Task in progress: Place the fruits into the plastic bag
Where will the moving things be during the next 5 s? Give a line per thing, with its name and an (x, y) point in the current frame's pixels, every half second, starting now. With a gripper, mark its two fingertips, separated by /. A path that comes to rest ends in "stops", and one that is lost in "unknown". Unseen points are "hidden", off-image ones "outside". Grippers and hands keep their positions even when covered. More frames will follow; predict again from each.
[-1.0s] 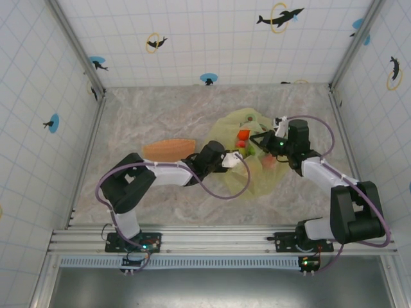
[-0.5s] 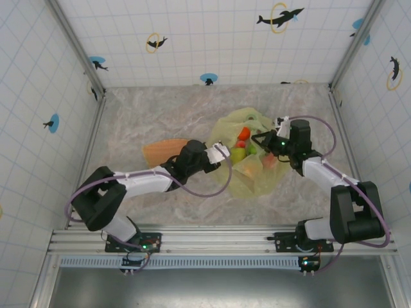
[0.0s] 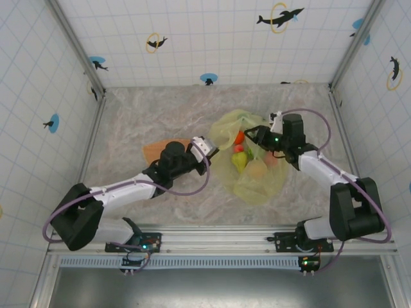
yellow-green plastic bag: (249, 156) (249, 157) (248, 158) (248, 158) (249, 156) (244, 134) (248, 118) stops
yellow-green pear: (240, 161) (240, 162) (240, 162) (240, 162) (240, 162) (241, 156) (234, 147) (236, 140) (234, 142) stops
deep orange tangerine: (238, 137) (236, 137) (236, 137) (236, 137) (235, 138) (231, 138) (235, 129) (228, 124) stops
small pink fruit: (238, 149) (238, 149) (238, 150) (238, 150) (238, 149) (236, 147) hidden (234, 132) stops
red apple: hidden (251, 138) (252, 139) (252, 139) (251, 139) (245, 136) hidden (247, 124) stops
green fruit: (253, 152) (254, 153) (254, 153) (254, 153) (253, 152) (251, 146) (248, 140) (248, 133) stops
yellow-orange fruit: (256, 169) (256, 169) (256, 169) (256, 169) (255, 167) (256, 160) (249, 149) stops
red-pink peach: (270, 159) (272, 159) hidden (272, 157) (272, 157) (271, 153) (267, 153) (265, 149) stops
yellow-orange fruit: hidden hidden hidden (272, 145) (271, 144) (264, 140) (266, 141) (264, 131) stops
robot's left gripper: (218, 150)/(218, 150) (214, 149)/(214, 149) (210, 149)/(210, 149) (208, 148)/(208, 148) (209, 145)/(209, 145) (203, 121)/(203, 121) (195, 90)/(195, 90) (201, 94)/(201, 94) (200, 96)/(208, 96) (178, 103)/(197, 104) (132, 155)/(154, 148)
robot's right gripper: (245, 132)/(251, 136) (256, 130)/(276, 133) (242, 163)/(264, 158) (243, 180)/(268, 173) (269, 177)/(271, 177) (275, 134)/(275, 134) (292, 88)/(292, 88) (289, 102)/(289, 102) (287, 101)/(293, 103) (293, 84)/(308, 88) (299, 137)/(322, 146)

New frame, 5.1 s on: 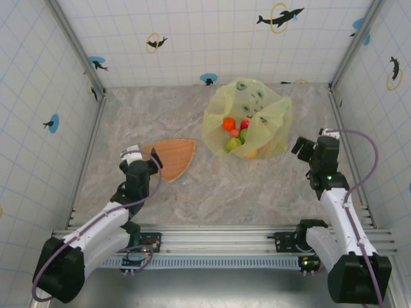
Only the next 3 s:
robot's left gripper: (131, 156)/(153, 149) (117, 167)/(139, 160) (120, 166)/(141, 160) stops
robot's right gripper: (299, 138)/(322, 147) (292, 162)/(314, 169) (290, 164)/(312, 169) (290, 157)/(312, 162) stops

